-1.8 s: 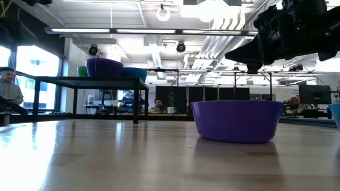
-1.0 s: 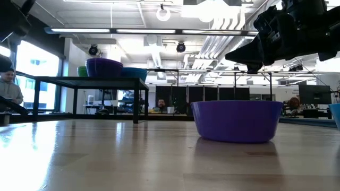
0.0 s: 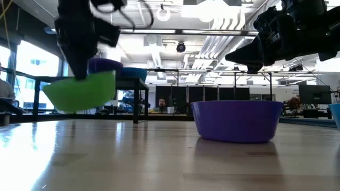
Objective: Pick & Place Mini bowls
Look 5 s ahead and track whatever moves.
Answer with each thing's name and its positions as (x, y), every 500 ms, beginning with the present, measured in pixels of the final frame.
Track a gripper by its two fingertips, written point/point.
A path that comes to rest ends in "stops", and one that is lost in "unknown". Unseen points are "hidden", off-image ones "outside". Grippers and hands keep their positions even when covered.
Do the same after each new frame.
green bowl: (81, 92) (88, 106) (87, 112) (90, 112) (91, 112) (86, 115) (88, 114) (89, 114) (88, 115) (86, 109) (94, 72)
robot's left gripper: (83, 84)/(83, 84) (83, 94)/(84, 94) (81, 89)/(81, 88) (97, 84)/(97, 84) (89, 108)/(89, 108) (94, 107)/(94, 107) (99, 94)/(99, 94) (91, 87)/(89, 86) (86, 99)/(80, 99) (82, 115)/(79, 116) (93, 63)/(93, 63)
robot's right gripper: (226, 57)/(226, 57) (226, 58)/(226, 58) (226, 59)/(226, 59) (226, 59)/(226, 59) (226, 63)/(226, 63) (225, 67)/(225, 67) (229, 83)/(229, 83) (234, 93)/(234, 93) stops

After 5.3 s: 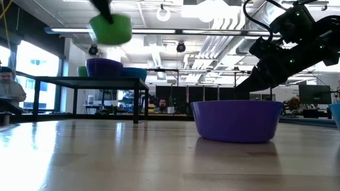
green bowl: (111, 30) (103, 36) (98, 58) (93, 63) (91, 68) (90, 70) stops
purple bowl: (237, 121) (237, 121) (237, 121) (237, 121) (237, 121) (237, 121) (237, 121) (237, 121) (237, 121) (237, 121) (229, 114)
robot's left gripper: (112, 27)/(112, 26) (110, 34)/(110, 34) (105, 56)/(105, 56) (102, 65)/(102, 65) (99, 66)/(100, 66) (97, 61)/(99, 61) (108, 38)/(109, 38) (127, 36)/(127, 36) (121, 39)/(121, 39) (121, 40)/(121, 40) (120, 44)/(120, 44)
robot's right gripper: (233, 92)/(233, 92) (232, 91)/(232, 91) (233, 91)/(233, 91) (233, 91)/(233, 91) (233, 91)/(233, 91) (233, 91)/(233, 91) (233, 91)/(233, 91) (234, 90)/(234, 90) (264, 57)/(255, 63) (294, 99)/(273, 97) (272, 120)/(268, 119)

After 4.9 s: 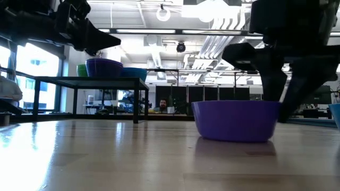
purple bowl: (236, 120) (201, 90) (165, 60) (151, 46) (146, 47) (132, 51) (123, 26) (115, 36) (107, 54) (105, 61) (105, 64)
robot's left gripper: (121, 40)/(121, 40) (117, 41)/(117, 41) (118, 39)/(116, 37) (130, 38)/(119, 28) (125, 35)/(122, 32) (123, 35)/(123, 35) (116, 15)/(115, 15) (110, 29)/(110, 29) (106, 52)/(106, 52) (104, 56)/(103, 55) (103, 55)/(101, 55)
robot's right gripper: (281, 122)/(272, 120) (227, 72)/(227, 72) (173, 35)/(173, 36) (164, 23)/(164, 23) (163, 18)/(162, 19) (190, 4)/(184, 12) (206, 24)/(205, 25) (204, 37)/(204, 38) (203, 35)/(203, 36) stops

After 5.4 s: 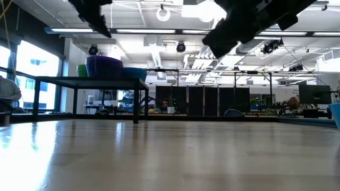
blue bowl: (336, 116) (336, 116) (334, 117) (330, 120) (327, 122) (327, 122) (326, 123) (257, 75) (175, 97) (149, 112) (141, 117)
robot's left gripper: (110, 38)/(109, 35) (139, 33)/(139, 33) (143, 40)/(143, 40) (143, 43)/(143, 43) (142, 45)/(142, 45) (141, 48)/(141, 48) (141, 48)/(141, 48) (140, 49)/(140, 49) (140, 50)/(140, 50) (139, 54)/(138, 54) (137, 56)/(137, 56)
robot's right gripper: (205, 40)/(205, 40) (268, 68)/(268, 68) outside outside (334, 88)/(334, 88) (334, 82)/(336, 88) outside (276, 88)/(276, 89) (184, 99)/(185, 99) (158, 102)/(159, 103) (174, 75)/(174, 75)

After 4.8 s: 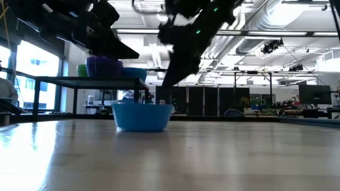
blue bowl: (142, 117) (141, 116) (141, 116) (141, 117) (141, 117) (141, 112) (145, 90) (153, 41) (137, 50) (132, 62) (132, 68)
robot's left gripper: (138, 55)/(138, 55) (139, 57)/(139, 57) (134, 57)/(134, 56) (135, 67)/(131, 62) (149, 98)/(146, 95) (141, 118)/(139, 118) (145, 89)/(145, 89) (158, 34)/(158, 34) (140, 46)/(140, 46) (138, 61)/(138, 61) (136, 63)/(137, 63)
robot's right gripper: (164, 87)/(166, 88) (194, 67)/(194, 67) (209, 62)/(209, 62) (210, 63)/(210, 63) (211, 66)/(211, 66) (211, 67)/(211, 67) (212, 68)/(212, 68) (212, 70)/(212, 70) stops

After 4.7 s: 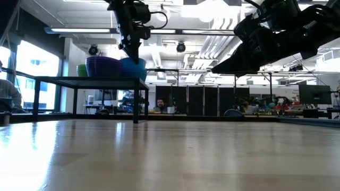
blue bowl: (132, 65) (132, 70) (132, 73) stops
robot's left gripper: (136, 63)/(137, 63) (136, 63)/(137, 63) (143, 57)/(143, 57) (158, 43)/(158, 43) (145, 44)/(145, 44) (126, 47)/(126, 47) (115, 41)/(115, 41) (103, 39)/(103, 39) (94, 44)/(94, 44) (93, 54)/(93, 54) (93, 60)/(93, 60)
robot's right gripper: (212, 70)/(212, 70) (212, 70)/(212, 71) (212, 71)/(212, 71) (209, 65)/(209, 65) (215, 58)/(215, 58) (237, 55)/(237, 55) (251, 50)/(251, 50) (254, 50)/(254, 50) (261, 54)/(261, 54) (259, 54)/(259, 54) (259, 57)/(259, 57)

